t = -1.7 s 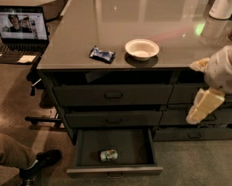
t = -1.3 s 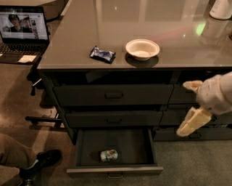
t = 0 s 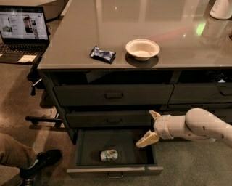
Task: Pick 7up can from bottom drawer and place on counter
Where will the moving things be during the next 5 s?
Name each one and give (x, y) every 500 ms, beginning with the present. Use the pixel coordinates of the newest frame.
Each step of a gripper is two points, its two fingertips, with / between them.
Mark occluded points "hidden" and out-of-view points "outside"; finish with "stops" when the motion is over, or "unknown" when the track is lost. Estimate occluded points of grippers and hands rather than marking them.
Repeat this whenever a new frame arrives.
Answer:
robot gripper: (150, 112)/(137, 146) (146, 114)/(135, 148) (136, 122)/(129, 154) (129, 129)/(121, 160) (121, 136)/(112, 166) (123, 135)/(113, 164) (122, 134)/(112, 163) (119, 133)/(111, 161) (117, 132)/(110, 160) (116, 132)/(110, 159) (115, 134)/(109, 160)

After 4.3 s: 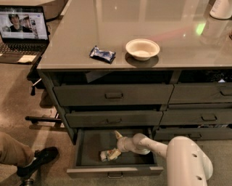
7up can: (109, 155) (109, 155) (109, 155) (108, 152) (108, 149) (109, 149) (112, 149) (119, 146) (127, 141) (137, 130) (141, 126)
robot gripper: (115, 131)/(110, 158) (116, 133)/(110, 159) (113, 135)/(108, 161) (110, 140)/(107, 158) (108, 143)/(107, 154) (110, 143)/(109, 154) (113, 143)/(113, 154) (120, 140)/(120, 152) (127, 134)/(128, 147) (137, 122)/(139, 136) (142, 117)/(144, 132)

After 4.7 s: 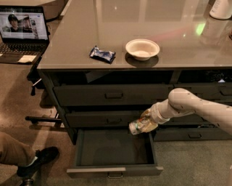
7up can: (140, 126) (142, 126) (154, 121) (171, 115) (187, 110) (184, 106) (180, 106) (171, 102) (152, 88) (131, 74) (131, 58)
robot gripper: (140, 117)/(142, 132) (142, 117)/(145, 132) (154, 112)/(157, 128) (171, 105)/(175, 122) (187, 98)/(190, 118) (186, 95)/(185, 118) (184, 95)/(181, 118) (175, 91)/(171, 115) (157, 77)/(151, 101) (137, 63)/(129, 87) (138, 47)/(129, 69)

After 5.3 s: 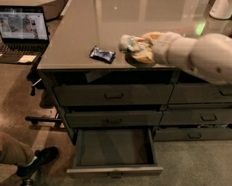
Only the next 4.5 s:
7up can: (134, 45) (104, 31) (85, 24) (77, 22) (83, 23) (90, 25) (96, 30) (100, 34) (103, 37) (106, 38)
robot gripper: (142, 36)/(132, 56) (111, 19)/(105, 40) (91, 11)/(88, 32) (82, 9)/(81, 30) (88, 10)/(86, 31) (95, 13)/(93, 33) (101, 19)/(99, 37) (104, 24)/(101, 40) (108, 21)/(103, 44) (112, 15)/(105, 48)

